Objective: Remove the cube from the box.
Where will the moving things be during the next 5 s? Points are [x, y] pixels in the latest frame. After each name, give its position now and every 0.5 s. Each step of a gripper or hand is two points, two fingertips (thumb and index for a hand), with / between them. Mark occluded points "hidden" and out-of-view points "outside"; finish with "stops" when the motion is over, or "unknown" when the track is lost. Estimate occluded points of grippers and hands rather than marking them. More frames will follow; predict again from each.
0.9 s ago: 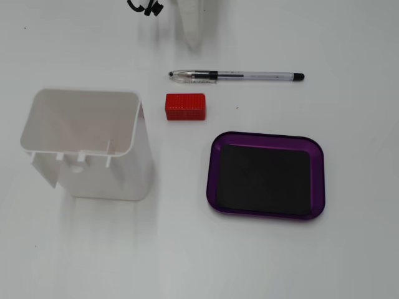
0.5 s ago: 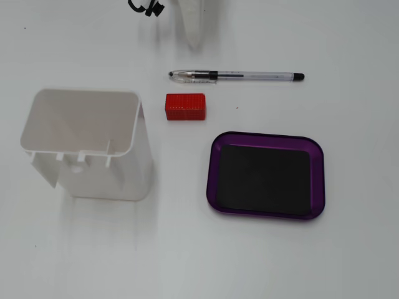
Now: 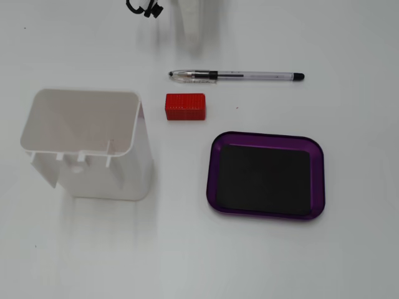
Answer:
red block: [185, 107] [185, 107] [185, 107] [186, 107] [238, 139] [273, 159] stops
white robot gripper: [192, 39]/[193, 50] [194, 35]/[195, 37] [195, 41]/[196, 51] [195, 49]/[196, 57] [195, 54]/[195, 57] [194, 54]/[195, 57] [189, 34]/[190, 37] [180, 1]/[182, 3] [237, 92]/[235, 89] [302, 153]/[296, 143] [279, 173]/[277, 152]
human hand: outside outside outside [213, 102]/[169, 116] [275, 128]/[216, 141] outside outside outside outside outside outside

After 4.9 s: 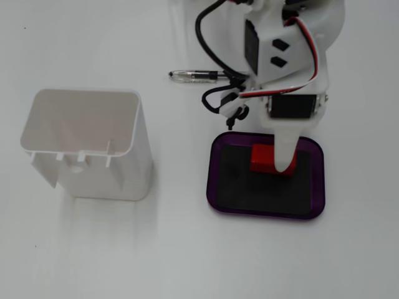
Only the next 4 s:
red block: [273, 159] [274, 162] [275, 159] [274, 151] [268, 70] [258, 16] [239, 65] [229, 87] [229, 90]
white robot gripper: [281, 171]/[278, 151] [271, 181]/[271, 153] [270, 173]/[271, 153] [270, 164]/[271, 150] [266, 80]/[266, 69] [258, 25]/[257, 17] [237, 74]/[236, 63] [225, 93]/[225, 79] [226, 92]/[225, 78]

